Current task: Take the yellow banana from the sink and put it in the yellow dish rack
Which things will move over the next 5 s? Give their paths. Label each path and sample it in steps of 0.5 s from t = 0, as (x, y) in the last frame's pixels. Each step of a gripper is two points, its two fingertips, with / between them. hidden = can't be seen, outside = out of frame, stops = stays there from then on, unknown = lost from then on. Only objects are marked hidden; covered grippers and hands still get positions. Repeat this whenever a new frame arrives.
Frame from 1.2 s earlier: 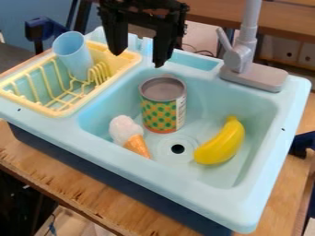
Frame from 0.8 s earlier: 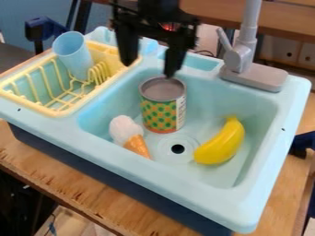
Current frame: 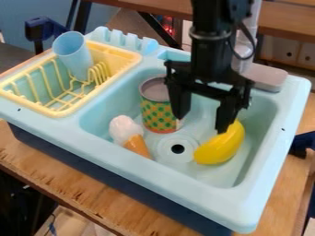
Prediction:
yellow toy banana: (223, 144) (224, 143) (227, 134) (230, 125) (203, 107) (130, 81) (80, 76) (63, 82) (56, 87) (57, 91) (65, 93)
black robot gripper: (180, 119)/(221, 133) (194, 134)/(234, 147) (204, 129)/(239, 142) (213, 124)/(245, 137) (190, 108)/(222, 120) (117, 77)/(153, 89) (66, 75)/(103, 83) (49, 83)/(84, 89) (43, 88)/(76, 93) (46, 93)/(76, 97) (53, 97)/(81, 96)

